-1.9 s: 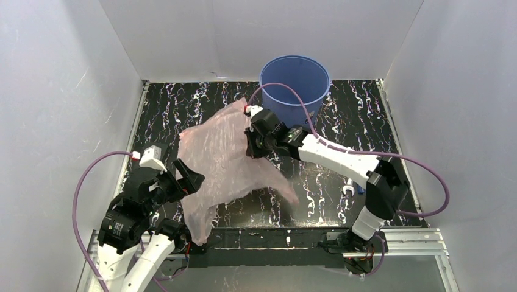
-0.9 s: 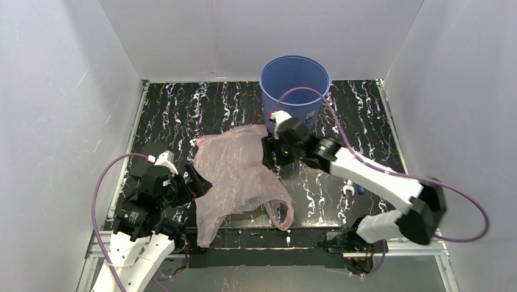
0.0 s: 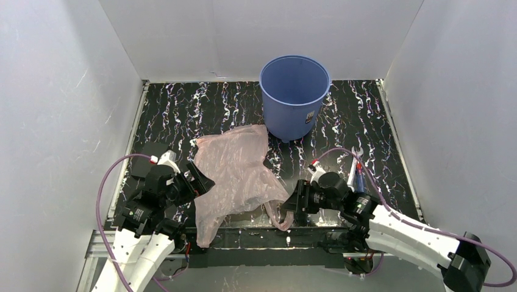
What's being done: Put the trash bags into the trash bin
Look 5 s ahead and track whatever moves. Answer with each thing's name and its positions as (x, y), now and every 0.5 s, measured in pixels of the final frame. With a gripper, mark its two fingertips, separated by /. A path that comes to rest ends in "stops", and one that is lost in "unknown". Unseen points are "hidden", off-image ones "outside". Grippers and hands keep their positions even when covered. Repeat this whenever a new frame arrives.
pink plastic trash bag: (235, 175) (230, 165) (231, 160) (232, 155) (232, 156) (233, 156) (234, 156) (230, 148) (214, 112) (241, 142) (235, 148)
robot's left gripper: (193, 191)/(213, 184) (193, 192)/(214, 184) (204, 197)/(223, 190) (216, 207)/(232, 204) (228, 211)/(233, 210) (231, 204)/(232, 204) (231, 210)/(236, 210) (227, 188)/(228, 188) (195, 159)/(196, 159) (193, 132)/(195, 133) (214, 209)/(215, 209)
robot's right gripper: (281, 207)/(291, 208) (278, 181)/(278, 181) (287, 174)/(287, 174) (286, 176)/(286, 176) (283, 179)/(284, 179) (280, 186)/(288, 185) (284, 191)/(288, 190) (268, 161)/(268, 161) (267, 139)/(267, 139) (253, 103)/(253, 103) (297, 202)/(297, 202)

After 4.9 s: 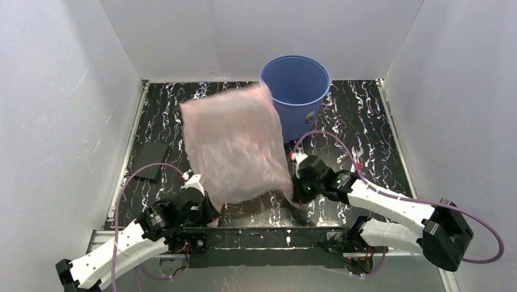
pink plastic trash bag: (234, 146) (239, 159) (245, 172) (240, 164) (234, 157) (225, 154) (219, 152) (222, 147) (233, 147) (232, 144) (230, 142)
robot's left gripper: (217, 211)/(218, 211) (199, 164)/(201, 164) (215, 184)/(221, 185) (219, 166)/(232, 172) (226, 155)/(241, 162) (225, 152)/(230, 154) (196, 104)/(198, 104) (214, 169)/(215, 170) (217, 171)/(218, 171) (218, 183)/(229, 184) (214, 195)/(228, 196)
robot's right gripper: (291, 197)/(291, 197) (285, 130)/(285, 130) (274, 157)/(274, 157) (260, 138)/(260, 138) (263, 126)/(263, 126) (259, 130)/(259, 130) (248, 104)/(248, 104) (271, 150)/(271, 150) (268, 150)/(268, 150) (267, 153)/(267, 153) (269, 147)/(269, 147)

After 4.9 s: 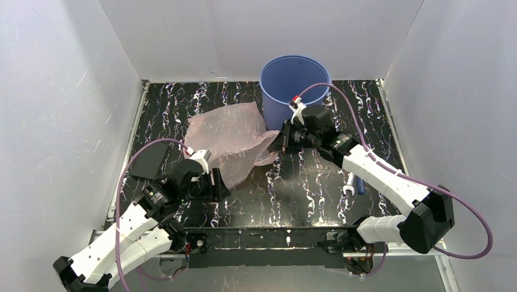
pink plastic trash bag: (229, 143) (230, 140) (231, 138) (231, 137) (232, 138) (233, 141) (237, 145) (239, 148) (235, 151) (233, 152) (229, 153)
robot's left gripper: (215, 192)/(228, 193) (216, 198)/(230, 200) (214, 197)/(231, 199) (210, 191)/(230, 193) (211, 191)/(228, 193) (223, 192)/(225, 193) (229, 178)/(230, 178) (219, 169)/(221, 169) (214, 173)/(215, 173) (218, 173)/(219, 173) (227, 172)/(230, 172)
robot's right gripper: (268, 147)/(268, 147) (272, 143)/(272, 143) (276, 141)/(276, 141) (277, 142)/(277, 142) (279, 141)/(279, 141) (276, 142)/(276, 142) (274, 149)/(274, 149) (282, 162)/(294, 160) (279, 170)/(290, 169) (282, 177)/(282, 177) (262, 165)/(262, 165)

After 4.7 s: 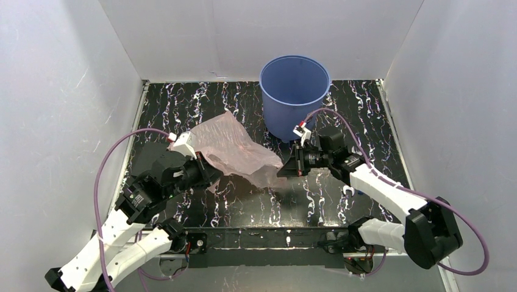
pink plastic trash bag: (233, 152) (226, 155) (219, 152) (213, 157) (213, 162) (212, 167) (210, 163) (209, 161) (213, 161) (216, 162) (216, 163)
robot's left gripper: (221, 172)/(222, 172) (231, 172)/(236, 172) (211, 171)/(211, 171) (200, 169)/(201, 168) (223, 163)/(225, 163) (223, 165)/(230, 166) (223, 164)/(235, 166) (225, 161)/(238, 165) (234, 163)/(241, 166) (234, 165)/(234, 165) (235, 173)/(236, 174)
robot's right gripper: (277, 174)/(277, 174) (253, 161)/(253, 161) (243, 147)/(243, 147) (241, 160)/(241, 160) (222, 158)/(222, 158) (221, 156)/(221, 156) (221, 155)/(221, 155) (221, 156)/(222, 156) (221, 155)/(221, 156) (220, 154)/(225, 156) (222, 149)/(222, 149)

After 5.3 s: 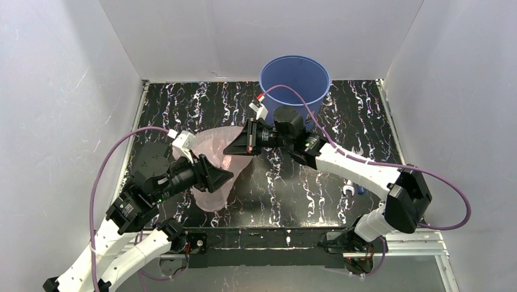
blue trash bin: (294, 98) (294, 98) (294, 98) (294, 98) (294, 98) (294, 99) (297, 106) (301, 117) (304, 126) stops
robot's left gripper: (223, 167)/(233, 173) (234, 163)/(241, 166) (226, 168)/(227, 168) (207, 169)/(208, 170) (207, 168)/(209, 168) (207, 167)/(209, 167) (206, 167)/(207, 167) (206, 165)/(208, 165) (211, 161)/(213, 161) (210, 151)/(212, 151) (208, 135)/(210, 135)
robot's right gripper: (224, 151)/(224, 151) (224, 152)/(224, 152) (224, 147)/(228, 148) (243, 127)/(259, 121) (273, 94)/(294, 87) (268, 106)/(277, 101) (272, 110)/(274, 109) (279, 126)/(280, 124) (282, 148)/(291, 142) (273, 126)/(286, 115) (225, 186)/(234, 162)

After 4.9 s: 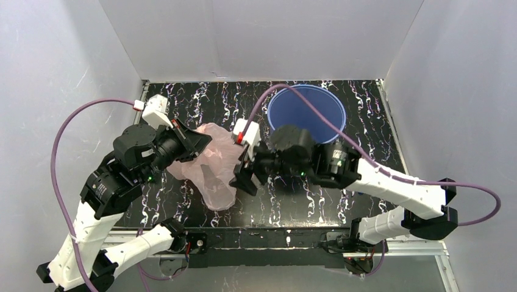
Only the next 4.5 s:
pink plastic trash bag: (209, 165) (204, 169) (200, 172) (205, 161) (206, 153) (212, 149) (211, 140) (207, 128) (202, 116) (236, 90)
robot's left gripper: (209, 136)/(210, 136) (209, 138)/(210, 138) (204, 139)/(211, 136) (187, 156)/(211, 156) (182, 156)/(207, 161) (172, 158)/(198, 166) (186, 164)/(204, 173) (186, 164)/(187, 165) (169, 137)/(171, 138) (199, 112)/(200, 113)
robot's right gripper: (229, 182)/(238, 160) (209, 164)/(220, 146) (209, 152)/(209, 152) (221, 132)/(221, 132) (221, 125)/(221, 125) (232, 119)/(232, 119) (231, 115)/(231, 115) (221, 108)/(221, 108) (231, 66)/(231, 66) (305, 37)/(305, 37)

